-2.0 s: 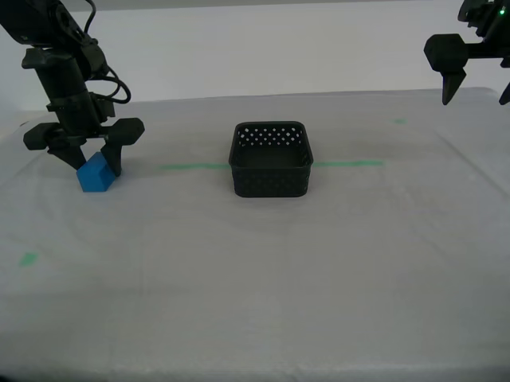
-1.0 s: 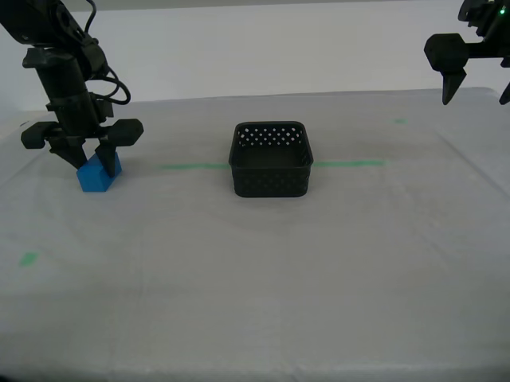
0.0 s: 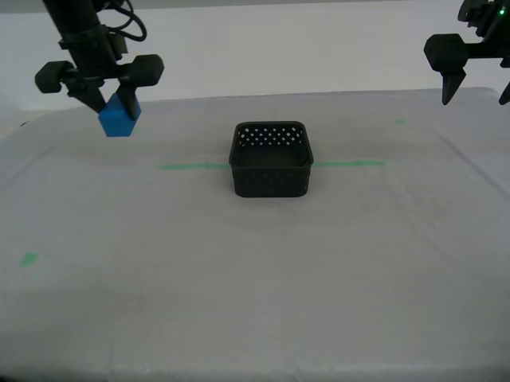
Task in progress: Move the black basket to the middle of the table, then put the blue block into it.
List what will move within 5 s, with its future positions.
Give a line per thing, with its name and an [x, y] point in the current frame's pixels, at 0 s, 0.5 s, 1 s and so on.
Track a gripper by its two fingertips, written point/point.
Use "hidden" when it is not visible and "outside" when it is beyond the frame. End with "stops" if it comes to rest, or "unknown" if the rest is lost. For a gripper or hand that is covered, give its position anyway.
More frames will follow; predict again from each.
blue block: [120, 114] [186, 87] [235, 96] [266, 116] [267, 128] [260, 127] [261, 126] [261, 135] [260, 151] [260, 161] [260, 161]
left gripper: [109, 120]/[135, 119] [177, 94]/[200, 91] [226, 103]/[249, 100] [256, 123]/[280, 120] [254, 133]/[280, 131] [248, 132]/[274, 131] [248, 131]/[274, 130] [247, 131]/[279, 129] [245, 132]/[285, 129] [238, 129]/[284, 126] [215, 117]/[262, 115]

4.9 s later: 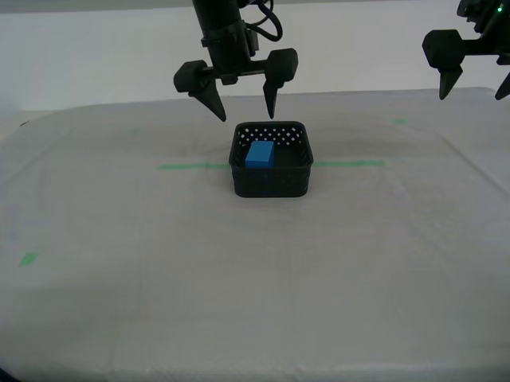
left gripper: [225, 121]/[272, 119] [180, 104]/[227, 101] [101, 110]/[151, 104] [80, 111]/[131, 109] [76, 108]/[126, 109] stops

